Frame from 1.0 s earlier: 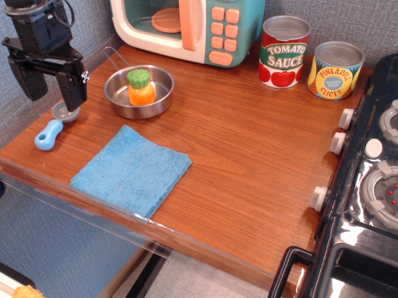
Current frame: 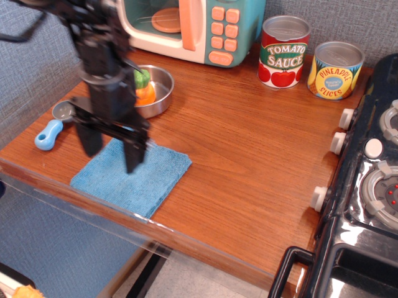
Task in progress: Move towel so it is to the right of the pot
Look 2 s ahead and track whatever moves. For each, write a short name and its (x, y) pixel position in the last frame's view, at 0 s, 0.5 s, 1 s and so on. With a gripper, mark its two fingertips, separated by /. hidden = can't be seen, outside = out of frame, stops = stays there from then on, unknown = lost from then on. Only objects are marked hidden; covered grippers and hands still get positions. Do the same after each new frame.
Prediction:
blue towel: (131, 172) (133, 172) (178, 143) (217, 132) (230, 133)
black robot gripper: (92, 154)/(132, 171) (107, 164)/(144, 182) (158, 135)/(188, 153) (197, 122)/(229, 138) (210, 117)/(245, 132)

